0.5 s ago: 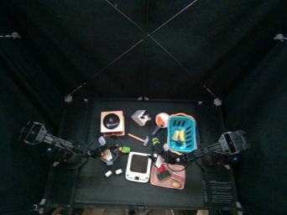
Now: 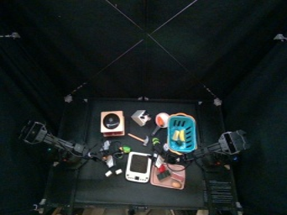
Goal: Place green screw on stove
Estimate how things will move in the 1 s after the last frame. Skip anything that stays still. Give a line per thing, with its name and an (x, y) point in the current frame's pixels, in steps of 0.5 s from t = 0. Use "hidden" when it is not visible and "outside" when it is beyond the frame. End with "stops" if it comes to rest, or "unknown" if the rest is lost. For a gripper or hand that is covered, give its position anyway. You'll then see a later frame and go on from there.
robot's left gripper: (124, 158) (132, 163) (137, 166)

